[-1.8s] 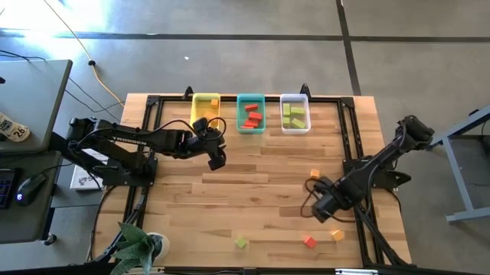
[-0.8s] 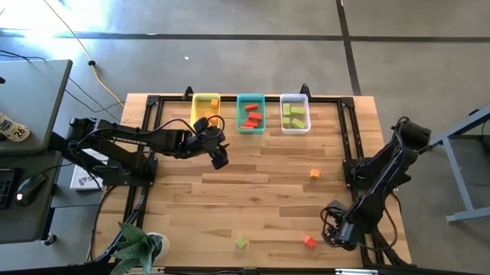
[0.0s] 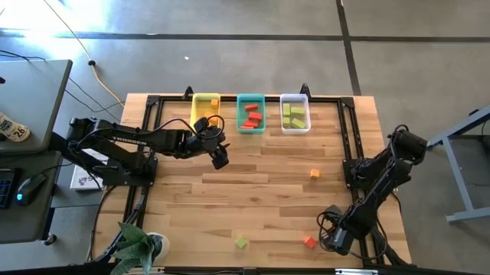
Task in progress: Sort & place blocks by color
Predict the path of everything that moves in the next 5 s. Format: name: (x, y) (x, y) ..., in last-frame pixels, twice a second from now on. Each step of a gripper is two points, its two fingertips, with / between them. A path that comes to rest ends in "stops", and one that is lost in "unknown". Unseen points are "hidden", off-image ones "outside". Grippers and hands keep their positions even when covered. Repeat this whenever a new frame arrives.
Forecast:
flat orange block: hidden hidden (292, 202) (269, 180) (261, 168) (256, 158) (252, 153) stops
robot's left gripper: (225, 135)/(230, 143) (229, 142)/(232, 151) (237, 148)/(239, 157) (243, 151)/(243, 161) (248, 155)/(247, 166) (249, 154)/(248, 165) (249, 149)/(249, 160) (251, 153)/(250, 164) (252, 149)/(251, 161) (252, 148)/(251, 159) (253, 149)/(253, 156)
robot's right gripper: (337, 237)/(341, 234) (319, 231)/(322, 230) (294, 203)/(297, 202) (267, 182)/(270, 181) (254, 165)/(256, 164) (252, 157)/(253, 156) stops

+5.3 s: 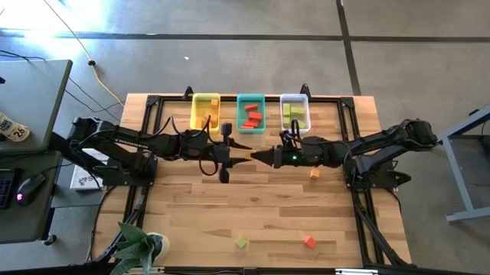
flat orange block: (250, 154) (243, 141) hidden hidden hidden hidden hidden (199, 117) stops
robot's left gripper: (253, 150)/(252, 155) (243, 139)/(243, 144) (216, 115)/(217, 120) (207, 109)/(209, 114) (205, 109)/(209, 117) (207, 113)/(211, 121) (223, 128)/(227, 136) (229, 155)/(232, 163) (228, 163)/(233, 170) stops
robot's right gripper: (251, 154)/(252, 154) (251, 148)/(255, 145) (255, 140)/(261, 137) (259, 142)/(266, 139) (264, 156)/(270, 152) (274, 191)/(281, 187) (289, 221)/(297, 216) (309, 235)/(319, 230) (310, 236)/(317, 228) (309, 245)/(315, 236) (306, 248)/(313, 239)

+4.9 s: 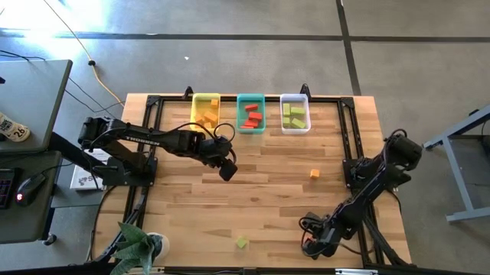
red block: (310, 242) hidden hidden (273, 183) (259, 139) (254, 120) (252, 119) (251, 115) (249, 110) stops
robot's left gripper: (228, 162)/(234, 168) (228, 161)/(234, 168) (228, 161)/(234, 168) (238, 163)/(241, 171) (239, 166)/(240, 176) (239, 165)/(240, 175) (239, 162)/(241, 172) (239, 162)/(241, 171) (239, 161)/(241, 170) (238, 166)/(239, 176) (235, 181)/(233, 191)
robot's right gripper: (307, 248)/(312, 239) (308, 244)/(312, 239) (303, 234)/(305, 231) (278, 199)/(281, 197) (254, 139)/(256, 137) (253, 115)/(256, 115) (251, 118)/(255, 117) (250, 115)/(254, 115) (246, 113)/(251, 111) (247, 110)/(252, 107) (253, 108)/(258, 105)

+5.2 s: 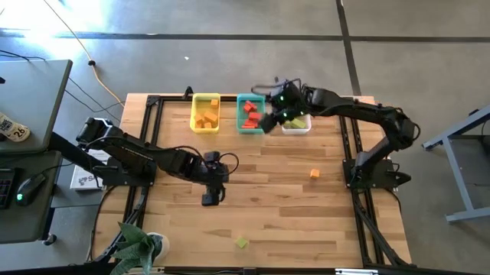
robot's left gripper: (227, 177)/(226, 188) (215, 181)/(218, 191) (214, 182)/(219, 190) (214, 181)/(219, 190) (214, 181)/(219, 190) (215, 180)/(219, 189) (215, 180)/(219, 189) (215, 180)/(219, 189) (215, 179)/(220, 188) (215, 179)/(220, 188) (216, 174)/(220, 183)
robot's right gripper: (258, 122)/(263, 118) (259, 168)/(262, 161) (258, 199)/(257, 190) (252, 218)/(249, 208) (249, 234)/(242, 226) (245, 241)/(239, 234) (244, 247)/(238, 240) (245, 249)/(238, 242) (243, 248)/(238, 241) (241, 247)/(238, 243) (244, 232)/(242, 228)

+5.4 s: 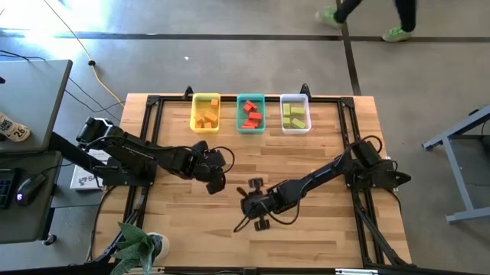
robot's left gripper: (218, 161)/(222, 170) (218, 147)/(222, 156) (218, 142)/(222, 151) (217, 136)/(222, 145) (216, 132)/(221, 141) (218, 134)/(224, 143) (219, 134)/(224, 143) (222, 138)/(227, 147) stops
robot's right gripper: (247, 209)/(246, 204) (257, 166)/(259, 162) (281, 123)/(283, 120) (295, 110)/(298, 107) (298, 111)/(304, 105) (303, 131)/(309, 125) (312, 154)/(318, 147) (314, 170)/(320, 161) (316, 178)/(319, 168) (313, 179)/(315, 170) (313, 177)/(314, 174)

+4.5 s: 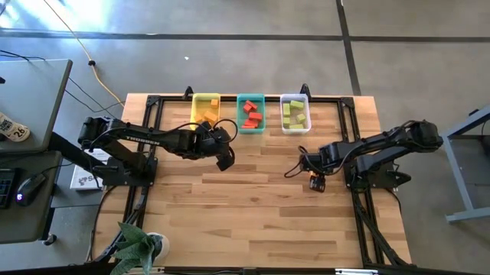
orange cube: (315, 174) hidden (297, 176) (283, 166) (265, 154) (260, 148) (259, 145) (259, 143) hidden hidden hidden
robot's left gripper: (224, 138)/(229, 147) (224, 138)/(229, 147) (225, 139)/(230, 147) (245, 142)/(247, 152) (256, 142)/(258, 154) (261, 138)/(263, 150) (261, 138)/(264, 150) (262, 140)/(263, 146) (256, 139)/(256, 144) (226, 119)/(228, 124) (209, 109)/(212, 113)
robot's right gripper: (313, 179)/(315, 170) (313, 177)/(314, 174) (304, 179)/(306, 176) (280, 172)/(281, 170) (265, 158)/(265, 156) (259, 149)/(260, 146) (259, 144)/(260, 142) (259, 144)/(260, 142) (259, 140)/(266, 135) (263, 120)/(271, 114) (270, 104)/(277, 98)

